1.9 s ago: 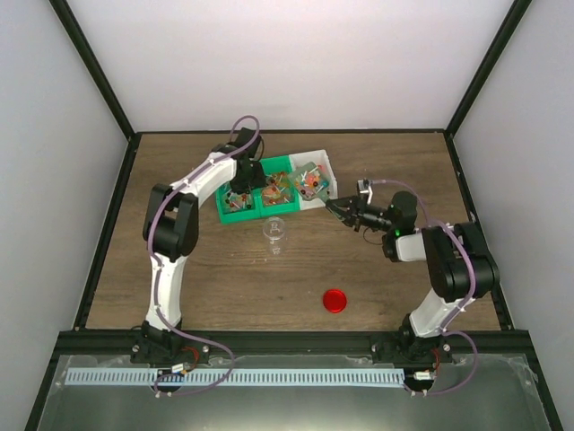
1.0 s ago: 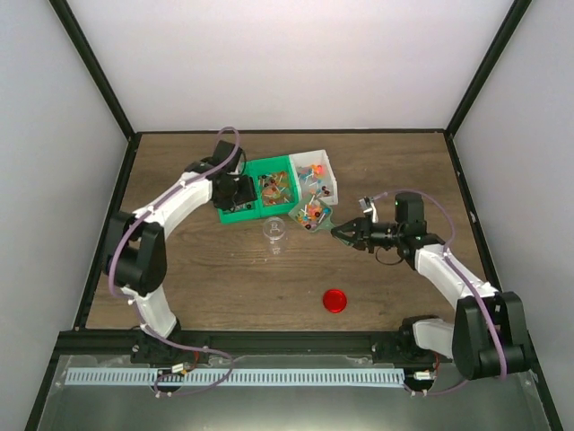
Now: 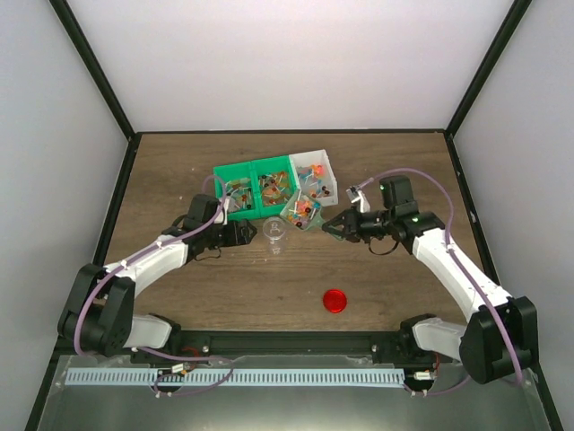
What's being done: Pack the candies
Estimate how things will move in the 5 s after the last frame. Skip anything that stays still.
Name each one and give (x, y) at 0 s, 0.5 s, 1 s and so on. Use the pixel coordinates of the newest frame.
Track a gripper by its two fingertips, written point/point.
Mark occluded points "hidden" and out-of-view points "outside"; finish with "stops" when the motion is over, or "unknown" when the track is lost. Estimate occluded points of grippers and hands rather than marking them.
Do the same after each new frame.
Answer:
multicoloured lollipops: (302, 211) (295, 218) (294, 217) (293, 218) (295, 217) (294, 216) (292, 220) (289, 224) (288, 224) stops

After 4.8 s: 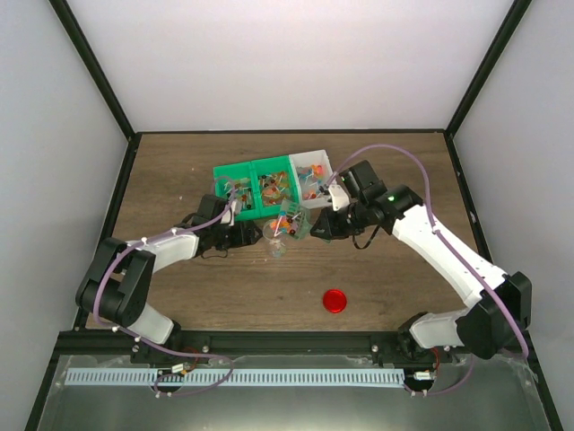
green slotted scoop: (299, 221) (300, 220) (301, 219) (293, 222) (289, 222) (290, 219) (291, 216) (285, 214) (288, 196) (294, 172) (301, 149)
multicoloured lollipops: (284, 224) (283, 230) (283, 236) (277, 241) (277, 245) stops
robot's left gripper: (243, 239)/(263, 234) (243, 237)/(264, 233) (243, 237)/(264, 232) (243, 238)/(264, 233) (242, 239)/(263, 235) (242, 239)/(263, 235) (241, 240)/(262, 235) (241, 240)/(262, 236) (234, 230)/(257, 227) (232, 184)/(254, 179) (238, 190)/(256, 186)
robot's right gripper: (312, 233)/(314, 233) (313, 232)/(316, 232) (314, 231)/(316, 231) (305, 234)/(307, 234) (302, 233)/(304, 233) (303, 231)/(306, 231) (305, 230)/(308, 229) (298, 232)/(301, 231) (293, 219)/(296, 218) (300, 176)/(303, 177) (310, 160)/(311, 162)

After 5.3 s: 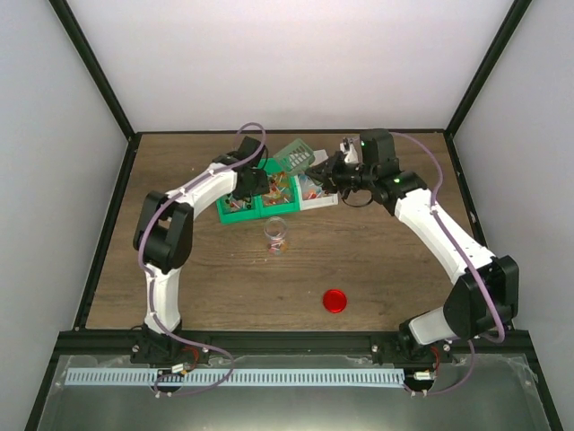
green slotted scoop: (297, 159) (305, 160) (321, 167) (325, 175) (327, 193) (318, 192) (315, 196) (313, 201) (311, 198) (311, 192) (308, 187)
green and white candy bins: (275, 186) (286, 186) (306, 187) (308, 188) (308, 188) (308, 188) (308, 188) (308, 187) (308, 184) stops
mostly orange lollipops: (275, 188) (286, 189) (306, 189) (308, 189) (308, 189) (308, 189) (308, 188) (308, 186) (307, 184) (306, 182) (305, 179)
robot's left gripper: (248, 192)/(264, 188) (263, 194)/(271, 193) (283, 194)/(292, 193) (273, 180)/(291, 180) (239, 177)/(255, 176) (242, 190)/(252, 191) (249, 192)/(252, 193) stops
robot's right gripper: (307, 172)/(308, 174) (315, 172)/(316, 174) (330, 178)/(331, 180) (334, 183)/(334, 186) (331, 199)/(331, 202) (323, 196)/(323, 199) (321, 199)/(321, 202) (319, 200)/(319, 202) (316, 197)/(317, 200) (312, 194)/(313, 197) (306, 183)/(306, 186)

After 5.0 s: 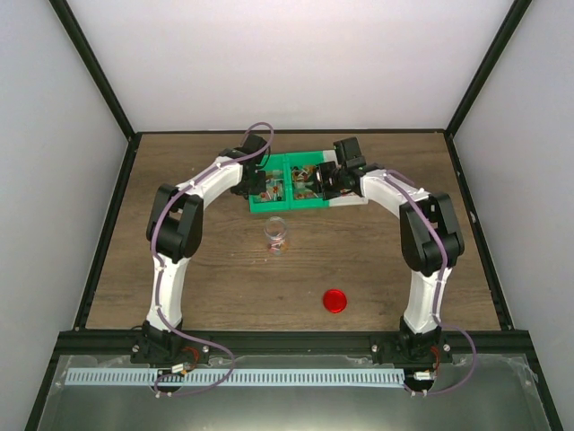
green slotted scoop: (308, 187) (308, 189) (305, 184) (306, 182) (307, 182) (308, 181) (310, 183) (312, 185) (314, 186) (318, 182) (321, 176)
mostly orange lollipops: (305, 179) (305, 178) (303, 173) (303, 172) (304, 174) (305, 176) (307, 179) (308, 180) (310, 181) (314, 177) (318, 171)
robot's right gripper: (306, 183)/(306, 186) (307, 188)/(307, 191) (303, 181)/(304, 183) (304, 186)/(304, 188) (306, 191)/(307, 193) (311, 192)/(311, 194) (314, 194)/(315, 196) (317, 198)/(317, 200) (319, 199)/(320, 201) (326, 192)/(326, 194) (330, 193)/(330, 194)

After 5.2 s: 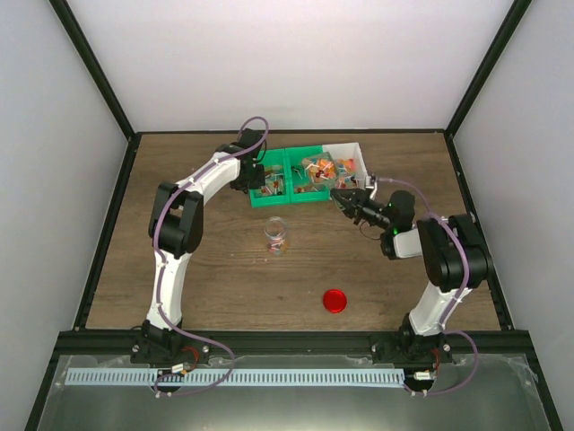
green slotted scoop: (323, 174) (323, 179) (325, 182) (325, 188) (321, 203) (317, 224) (316, 223) (312, 222) (309, 223) stops
mostly orange lollipops: (319, 169) (319, 174) (322, 178) (321, 184) (318, 199) (313, 221) (312, 220) (307, 218) (305, 219) (303, 220) (301, 222)
robot's left gripper: (251, 185)/(253, 185) (251, 185)/(253, 185) (250, 187)/(254, 187) (244, 199)/(256, 198) (239, 194)/(253, 193) (229, 186)/(246, 184) (231, 215)/(248, 211) (239, 220)/(255, 217) stops
robot's right gripper: (332, 191)/(332, 193) (329, 196)/(329, 197) (335, 199)/(335, 201) (336, 207)/(336, 209) (331, 226)/(331, 227) (333, 245)/(334, 246) (332, 240)/(333, 241) (327, 238)/(328, 239) (318, 236)/(319, 237) stops

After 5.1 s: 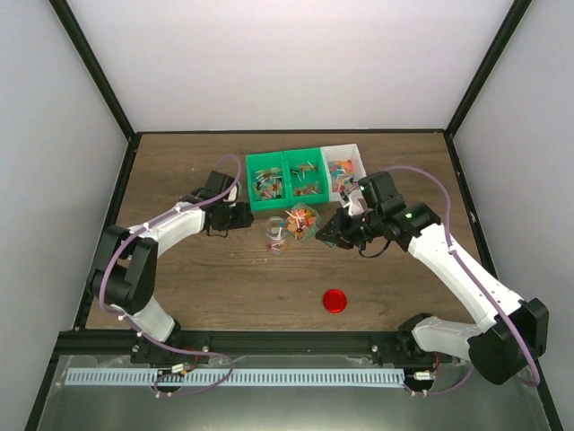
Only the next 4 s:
green slotted scoop: (305, 224) (303, 225) (302, 224) (301, 224) (301, 223) (300, 222) (299, 222) (297, 221) (292, 220)
mostly orange lollipops: (300, 222) (297, 223) (287, 228) (280, 236) (278, 238) stops
robot's right gripper: (317, 236)/(319, 237) (315, 236)/(317, 237) (312, 237)/(314, 238) (312, 236)/(314, 237) (310, 233)/(313, 234) (310, 233)/(313, 234) (308, 234)/(310, 235) (305, 232)/(308, 232) (300, 229)/(303, 229)

